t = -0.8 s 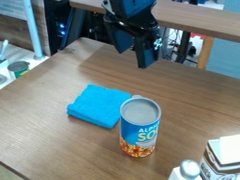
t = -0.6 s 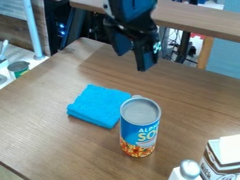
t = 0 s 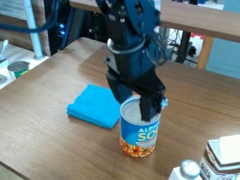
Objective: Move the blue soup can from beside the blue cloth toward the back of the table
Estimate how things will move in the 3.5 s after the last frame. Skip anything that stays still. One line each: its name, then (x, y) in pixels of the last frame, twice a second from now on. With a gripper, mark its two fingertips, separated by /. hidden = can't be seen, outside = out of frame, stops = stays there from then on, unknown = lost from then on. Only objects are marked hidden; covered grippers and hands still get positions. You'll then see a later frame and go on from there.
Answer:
blue alphabet soup can: (140, 127) (140, 127) (140, 127) (148, 120) (153, 111) (152, 98) (158, 89) (164, 81)
black robot gripper: (122, 104)/(146, 121) (112, 132)/(138, 152) (115, 143)/(141, 162) (124, 138)/(149, 155) (126, 121)/(151, 134) (127, 109)/(151, 118) (135, 98)/(159, 107) (144, 87)/(167, 95)

